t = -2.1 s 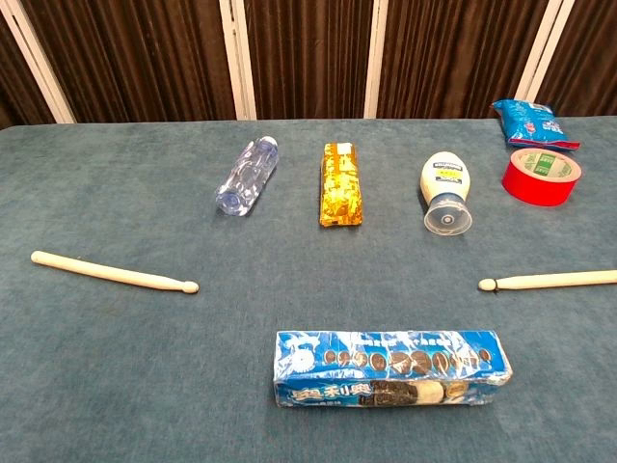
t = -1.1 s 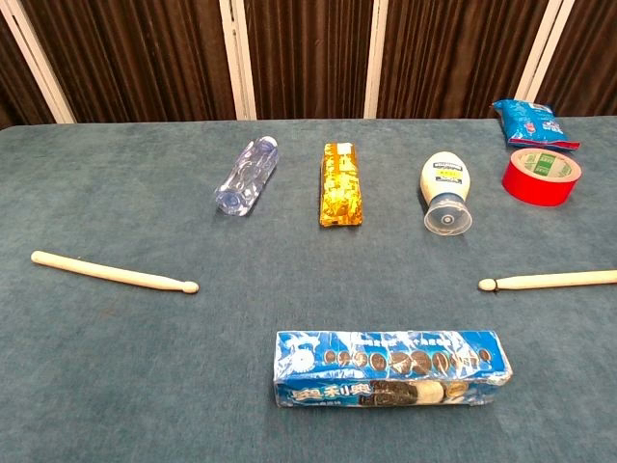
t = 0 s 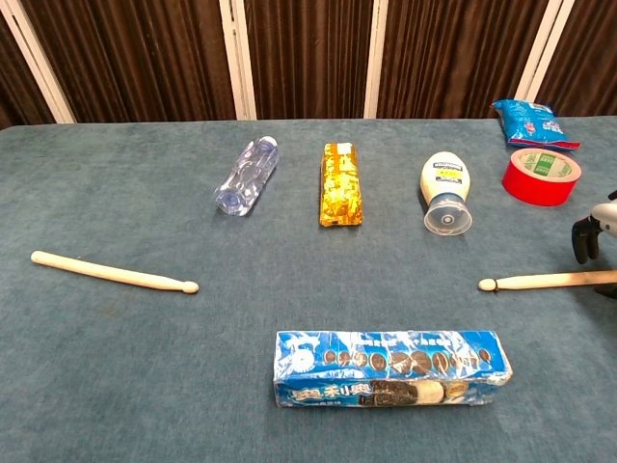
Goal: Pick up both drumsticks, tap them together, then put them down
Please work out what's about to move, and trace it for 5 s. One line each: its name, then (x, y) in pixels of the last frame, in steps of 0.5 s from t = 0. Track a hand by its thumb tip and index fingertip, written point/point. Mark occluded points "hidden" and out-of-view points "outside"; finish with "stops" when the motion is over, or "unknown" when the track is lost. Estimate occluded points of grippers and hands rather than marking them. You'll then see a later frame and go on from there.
wooden drumstick with black ring: (562, 280) (562, 280) (561, 281) (560, 280) (557, 280) (554, 279) (543, 271) (532, 234) (533, 162) (532, 112) (541, 108)
right robot hand: (595, 288)/(594, 258) (593, 287)/(597, 264) (585, 287)/(591, 267) (581, 285)/(588, 267) (578, 285)/(588, 267) (575, 285)/(590, 268) (566, 279)/(582, 263) (553, 247)/(568, 231) (549, 180)/(562, 165) (547, 132)/(563, 118) (554, 125)/(571, 112)

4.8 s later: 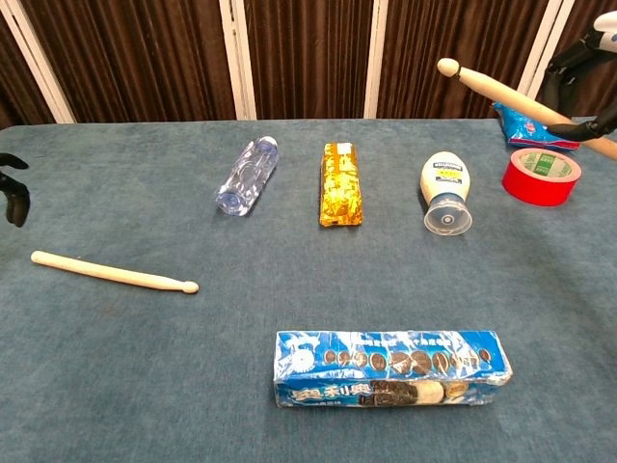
plain wooden drumstick: (115, 273) (115, 273) (115, 273) (113, 275) (110, 276) (114, 260) (113, 253) (124, 217) (148, 152) (242, 116) (302, 104)
wooden drumstick with black ring: (536, 112) (548, 102) (550, 104) (550, 107) (550, 107) (550, 110) (553, 109) (551, 97) (541, 88) (493, 86) (442, 78)
left robot hand: (0, 245)/(10, 221) (44, 259)/(50, 240) (53, 270)/(57, 250) (63, 278)/(64, 260) (63, 277)/(56, 259) (60, 273)/(44, 255) (60, 267)/(44, 249) (74, 235)/(55, 217) (104, 187)/(82, 171) (196, 169)/(175, 155) (254, 166)/(232, 153)
right robot hand: (549, 128)/(566, 116) (561, 121)/(577, 107) (565, 122)/(582, 108) (564, 126)/(582, 112) (565, 126)/(583, 112) (567, 128)/(585, 115) (568, 127)/(587, 113) (565, 114)/(585, 100) (551, 103)/(570, 90) (505, 102)/(525, 89) (454, 95)/(476, 82)

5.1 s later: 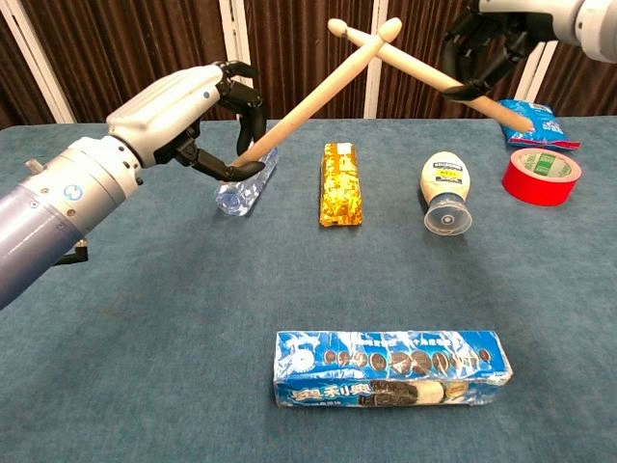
plain wooden drumstick: (312, 102) (323, 95) (316, 70) (322, 62) (332, 44) (345, 36) (359, 36) (327, 73) (260, 58) (115, 165) (93, 235)
wooden drumstick with black ring: (431, 76) (406, 38) (429, 8) (453, 11) (463, 14) (453, 21) (447, 25) (446, 37) (479, 65) (543, 137) (560, 228)
left robot hand: (263, 166)/(241, 153) (273, 164)/(249, 151) (271, 145)/(248, 133) (281, 136)/(257, 126) (295, 121)/(269, 112) (310, 105)/(284, 97) (326, 110)/(299, 102) (326, 115)/(297, 106) (264, 98)/(234, 87) (104, 178)/(76, 163) (72, 244)/(44, 233)
right robot hand: (443, 94)/(466, 80) (409, 51)/(431, 36) (428, 17)/(449, 1) (456, 26)/(478, 9) (467, 32)/(490, 15) (457, 38)/(480, 21) (450, 41)/(474, 25) (448, 52)/(470, 36) (487, 83)/(508, 68) (561, 156)/(579, 145) (596, 243)/(606, 227)

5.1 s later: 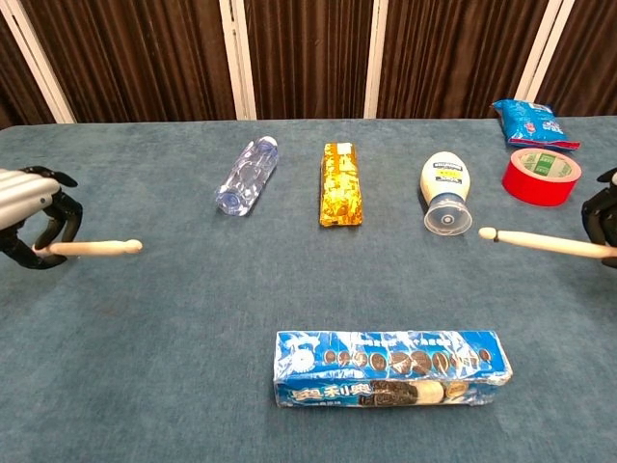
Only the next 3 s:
plain wooden drumstick: (89, 249) (137, 256) (143, 235) stops
wooden drumstick with black ring: (563, 246) (572, 240) (574, 247) (565, 260) (556, 264) stops
left robot hand: (66, 258)/(38, 247) (94, 269)/(70, 258) (57, 221)/(67, 179) (0, 198)/(3, 150) outside outside outside
right robot hand: (603, 260)/(611, 243) (607, 255)/(615, 239) (610, 262)/(615, 246) (598, 270)/(609, 248) (592, 275)/(596, 233) outside outside

